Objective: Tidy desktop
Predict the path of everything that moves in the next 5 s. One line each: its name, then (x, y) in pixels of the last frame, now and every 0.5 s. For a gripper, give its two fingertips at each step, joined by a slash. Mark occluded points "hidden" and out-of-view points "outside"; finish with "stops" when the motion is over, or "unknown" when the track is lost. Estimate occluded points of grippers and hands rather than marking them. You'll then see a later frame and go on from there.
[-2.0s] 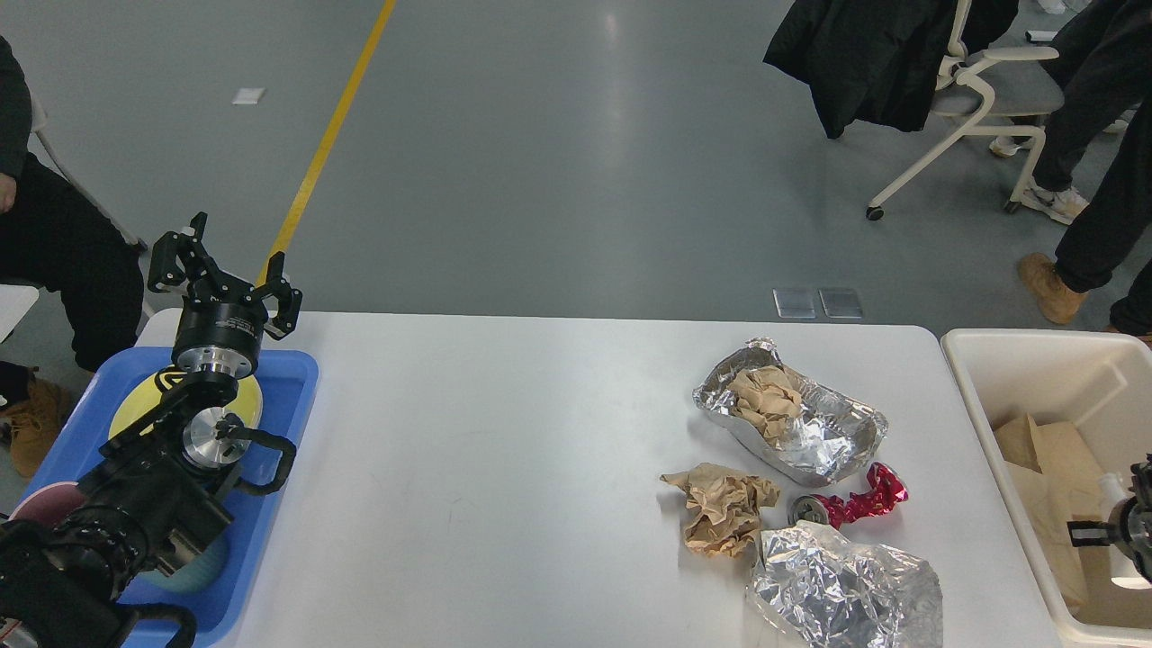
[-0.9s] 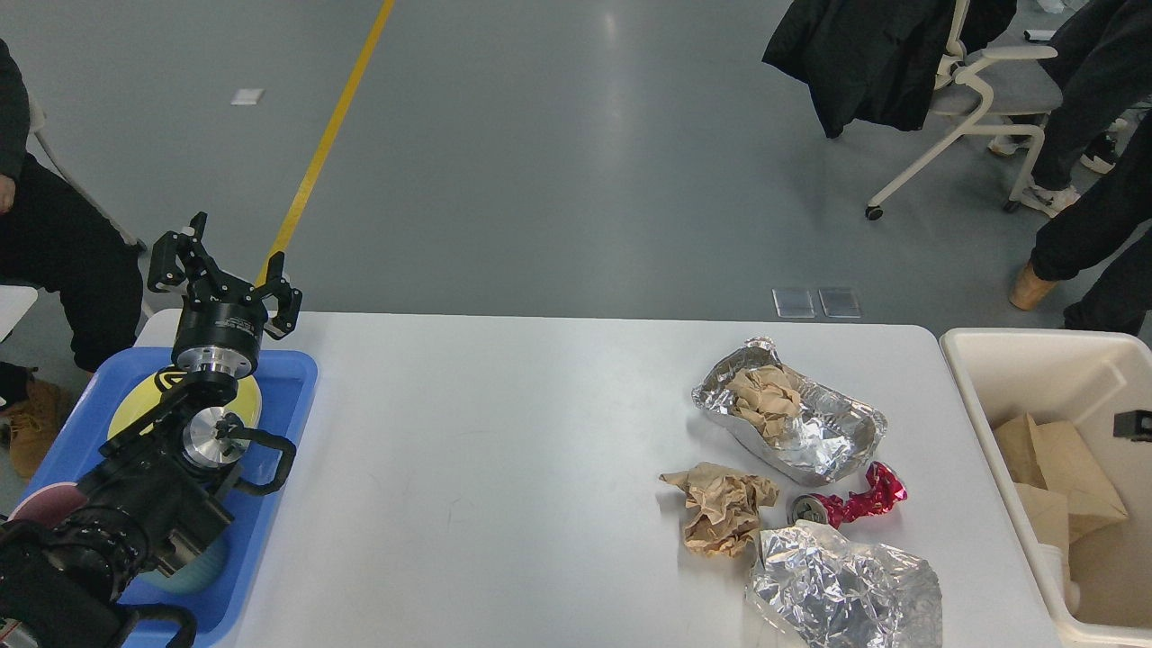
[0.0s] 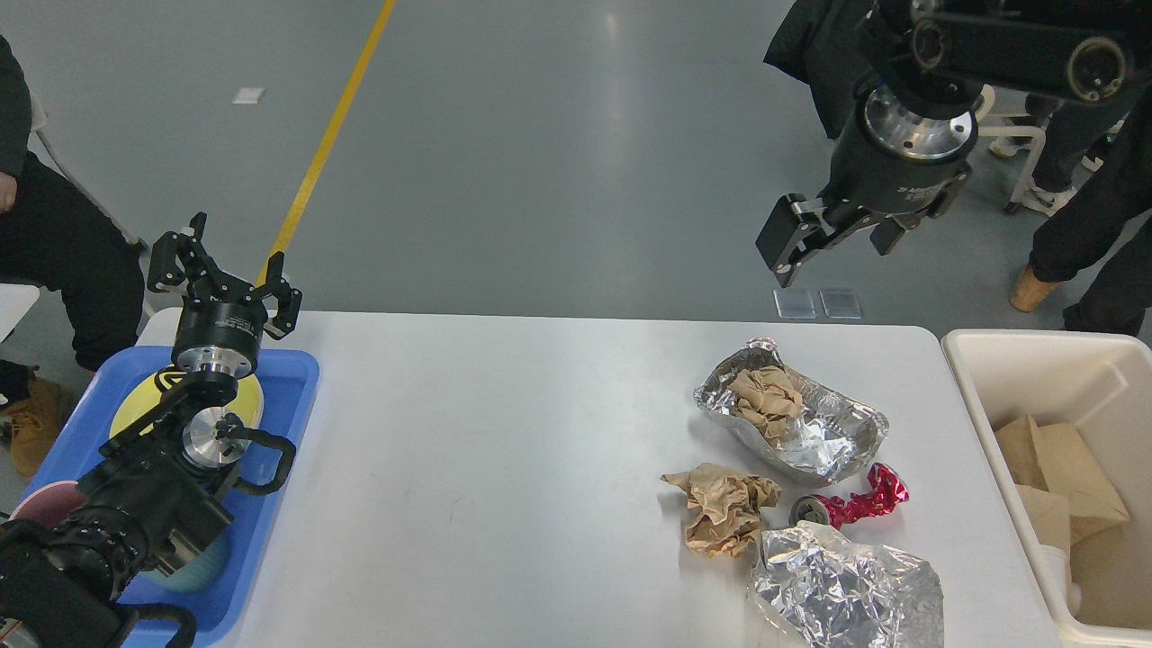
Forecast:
aluminium foil tray: (792, 414) (792, 414) (792, 414) (792, 414) (792, 414) (792, 414) (792, 414) (791, 413) (783, 407) (776, 404) (760, 408)
crumpled tan napkin: (767, 400) (767, 400) (767, 400) (767, 400) (767, 400) (767, 400) (767, 400) (766, 399) (759, 394) (750, 391) (732, 398)
robot's right gripper: (766, 291)/(853, 261) (785, 292)/(874, 267) (860, 338)/(942, 332) (866, 423)/(945, 423) (860, 413)/(932, 425) (848, 429)/(917, 446) (828, 445)/(894, 463) (819, 441)/(884, 458) (803, 429)/(867, 446) (821, 438)/(843, 444) (827, 451)/(827, 451)

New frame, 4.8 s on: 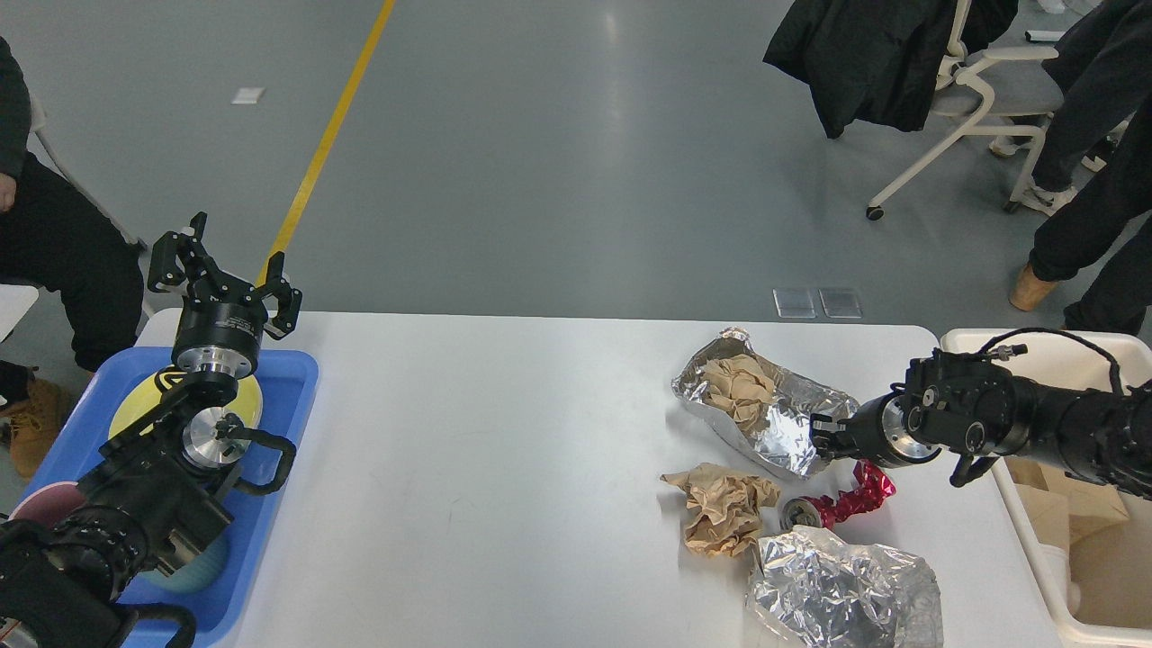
aluminium foil tray: (765, 403) (749, 418) (743, 416) (760, 403) (808, 384) (827, 297) (879, 310) (1056, 440) (1135, 443) (1116, 498) (1107, 511)
crumpled tan napkin: (736, 389) (722, 417) (710, 421) (719, 411) (756, 398) (772, 315) (814, 330) (997, 450) (1091, 453) (1073, 503) (1057, 511)
robot's right gripper: (829, 450)/(829, 450) (825, 452)/(825, 452) (818, 424)/(818, 424) (844, 417)/(844, 417) (898, 398)/(898, 398) (931, 289)/(931, 289) (985, 284)/(985, 284) outside outside outside outside

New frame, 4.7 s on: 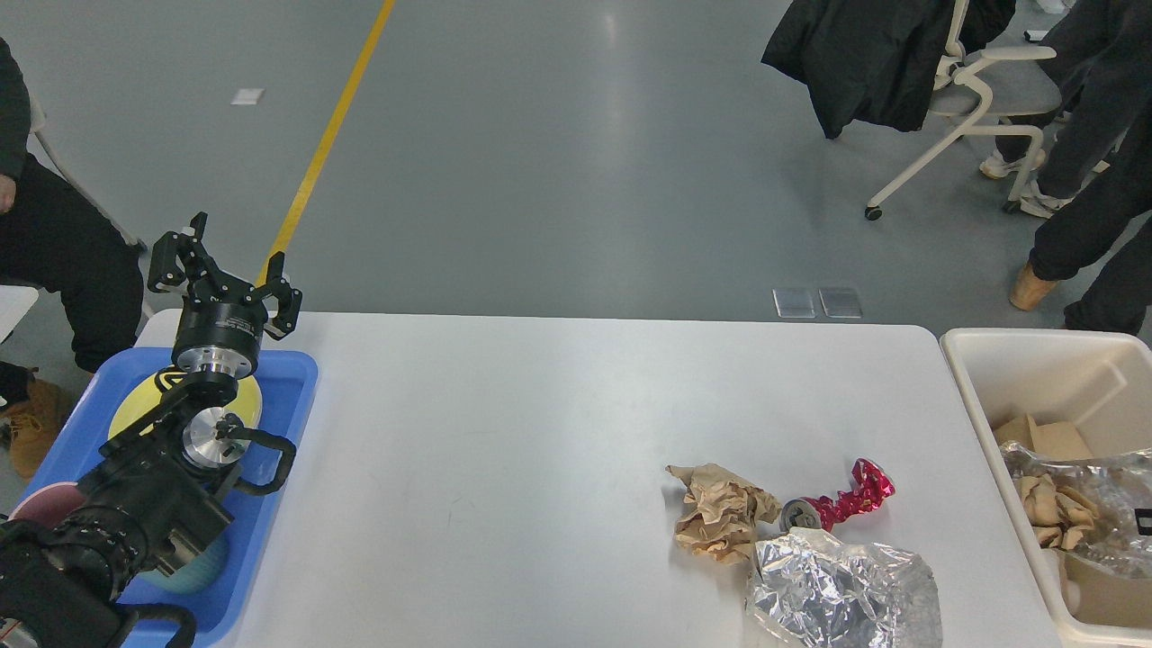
crumpled tan napkin: (1058, 511) (1056, 511) (1053, 510) (1067, 518) (1093, 531) stops
robot's right gripper: outside outside (1119, 535)/outside outside outside (880, 258)/(974, 230) (825, 297)/(913, 269) (878, 353)/(966, 341) (867, 414)/(936, 412) (861, 448)/(942, 471) (841, 476)/(923, 499)

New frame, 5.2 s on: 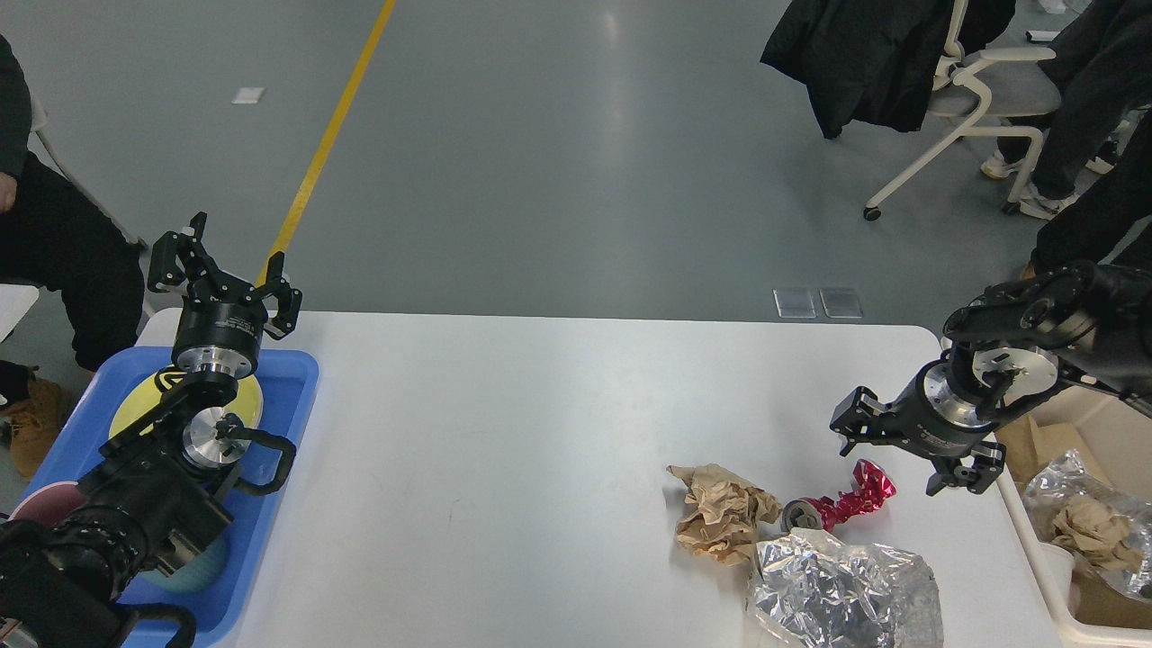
crushed red can: (839, 500) (839, 500) (839, 500) (839, 500) (837, 507) (830, 516) (817, 473) (869, 331) (1040, 302) hidden (1139, 576)
robot's right gripper: (856, 452)/(935, 489) (842, 481)/(919, 519) (843, 471)/(908, 517) (827, 490)/(889, 536) (834, 494)/(868, 519) (836, 521)/(836, 521) (818, 464)/(818, 464) (862, 315)/(862, 315) (956, 285)/(956, 285) outside outside

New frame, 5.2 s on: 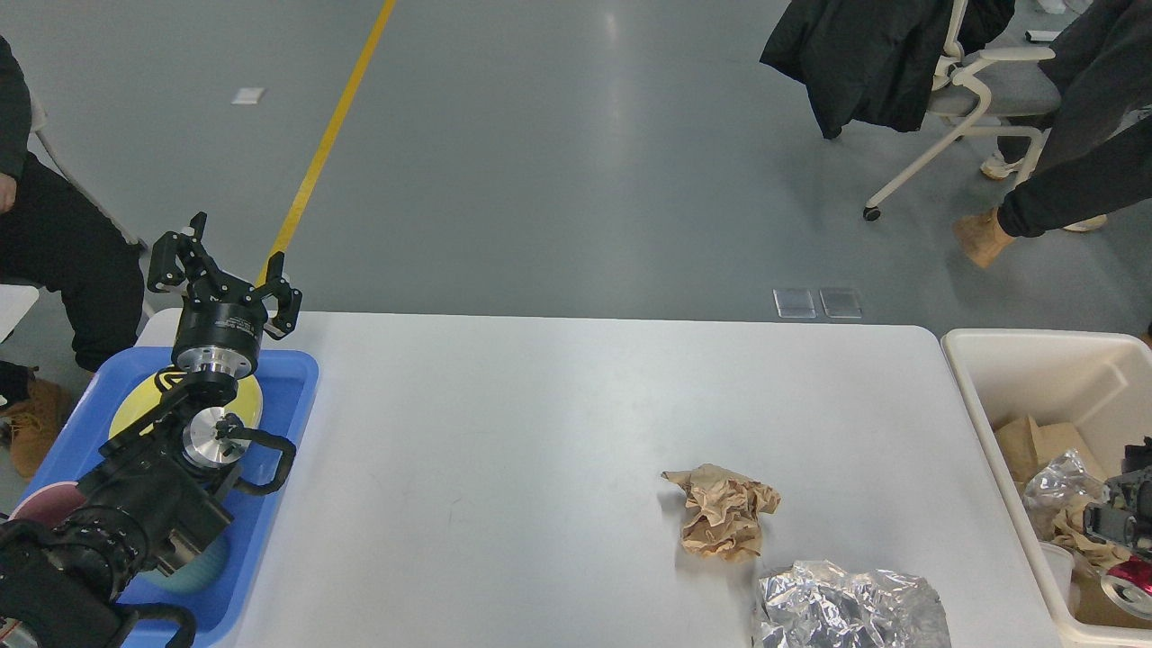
aluminium foil tray: (1098, 524) (1102, 544) (1106, 564) (1111, 590) stops
robot's right gripper: outside (1137, 523)/outside (1120, 523)/outside (1077, 357)/outside (824, 299)/(917, 271) (794, 290)/(886, 263) (847, 378)/(937, 362) (776, 474)/(855, 453) (725, 497)/(801, 486) (690, 497)/(763, 503) (674, 508)/(744, 521)

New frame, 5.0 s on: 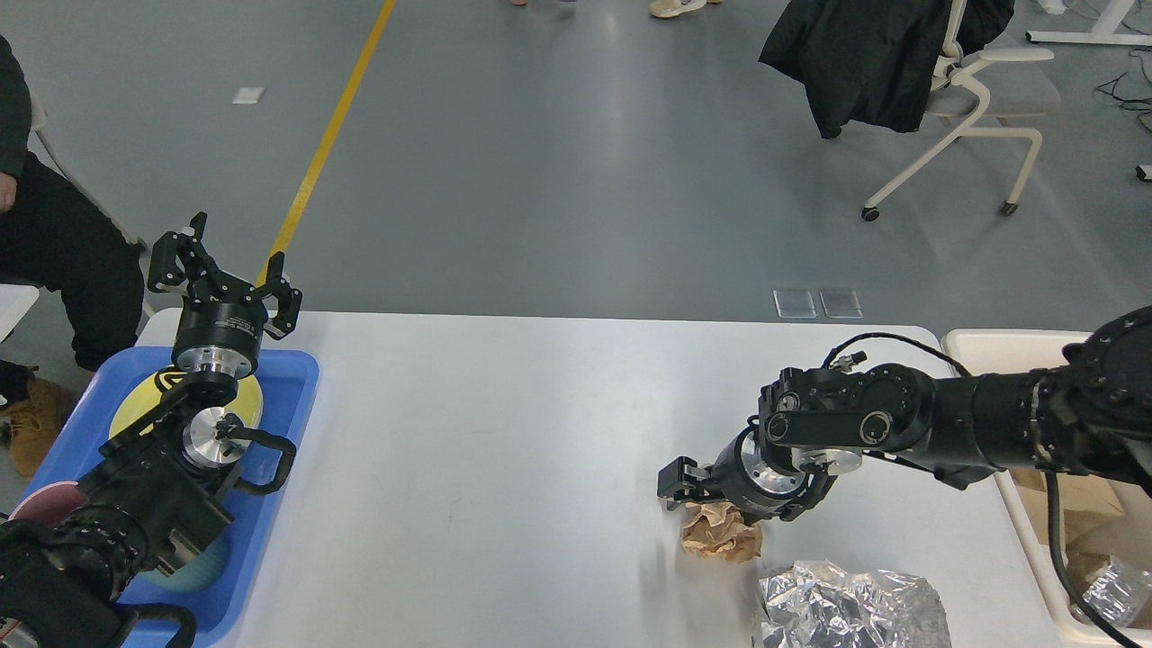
crumpled brown paper ball: (722, 511) (717, 506) (732, 485) (799, 446) (945, 397) hidden hidden (1134, 580) (1114, 576) (1105, 560) (1098, 547)
robot's right gripper: (674, 507)/(745, 519) (706, 513)/(706, 513) (718, 500)/(718, 500) (773, 447)/(773, 447) (915, 360)/(915, 360) outside outside outside (1104, 567)/outside (1144, 498)/outside (970, 295)/(1074, 288)

